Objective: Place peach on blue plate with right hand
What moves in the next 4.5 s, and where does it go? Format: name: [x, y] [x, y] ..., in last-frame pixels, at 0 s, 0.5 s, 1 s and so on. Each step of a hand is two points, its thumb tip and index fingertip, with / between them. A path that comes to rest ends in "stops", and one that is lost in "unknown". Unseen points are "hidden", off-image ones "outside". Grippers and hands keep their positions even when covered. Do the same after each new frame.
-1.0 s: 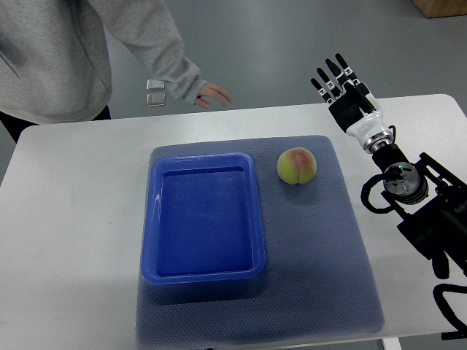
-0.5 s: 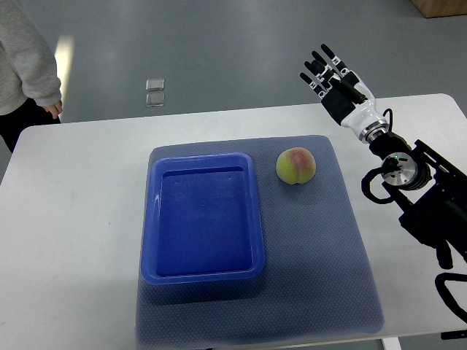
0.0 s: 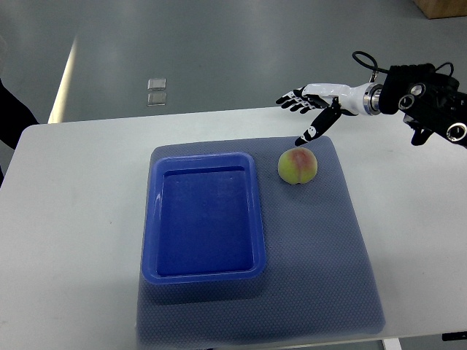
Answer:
yellow-red peach: [296, 166] [296, 166] [296, 158] [295, 140] [273, 108] [205, 163] [183, 202] [187, 214] stops
right robot hand: [297, 144]/[277, 102] [306, 169]/[280, 133] [303, 173]/[280, 138] [300, 157]/[281, 125] [280, 128]/[253, 93] [212, 181]/[186, 146] [191, 219]/[167, 185] [221, 182]/[204, 147] [265, 100]/[258, 65] [308, 59]/[296, 23]

